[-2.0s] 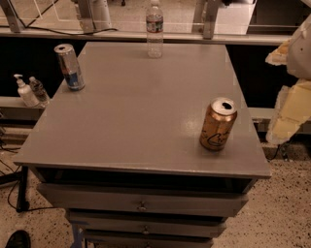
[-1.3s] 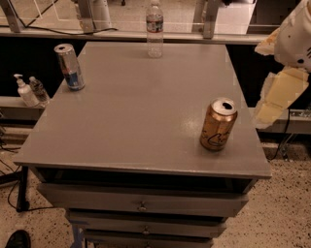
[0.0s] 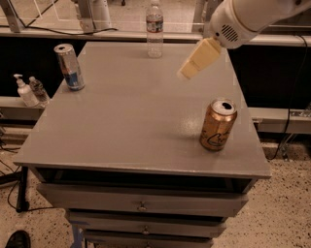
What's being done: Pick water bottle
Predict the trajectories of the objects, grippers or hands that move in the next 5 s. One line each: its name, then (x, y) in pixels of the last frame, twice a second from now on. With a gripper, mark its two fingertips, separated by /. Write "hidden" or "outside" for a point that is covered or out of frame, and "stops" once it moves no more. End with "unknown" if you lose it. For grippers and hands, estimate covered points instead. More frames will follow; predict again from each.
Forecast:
robot gripper: (182, 76)/(203, 33) (180, 72)/(200, 33) (177, 56)/(199, 29) (171, 42)/(191, 24) (156, 30)/(176, 15) (142, 22)/(162, 9) (132, 24)/(151, 10) (131, 34)/(149, 19) (134, 39)/(151, 23) (138, 41)/(153, 25) (141, 40)/(154, 25)

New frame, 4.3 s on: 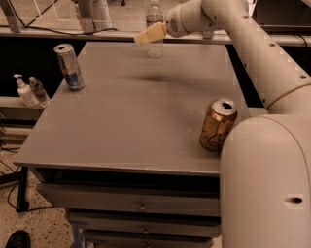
clear plastic water bottle: (155, 31) (155, 31) (155, 31) (155, 31) (155, 31) (155, 31) (155, 31) (155, 31) (157, 31) (160, 31) (165, 27)
robot gripper: (137, 41)/(153, 25) (140, 40)/(154, 25) (143, 40)/(155, 25) (145, 39)/(156, 25) (146, 38)/(155, 25) (146, 37)/(154, 24) (145, 35)/(153, 25) (145, 33)/(152, 25) (147, 32)/(153, 26) (152, 32)/(156, 26) (157, 29)/(161, 23)

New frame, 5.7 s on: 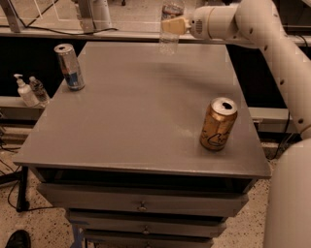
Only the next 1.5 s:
clear plastic water bottle: (171, 24) (171, 25) (163, 27) (155, 29)
robot gripper: (162, 26)/(166, 19) (162, 27)/(165, 20) (155, 29)/(158, 22) (147, 31)/(151, 23)

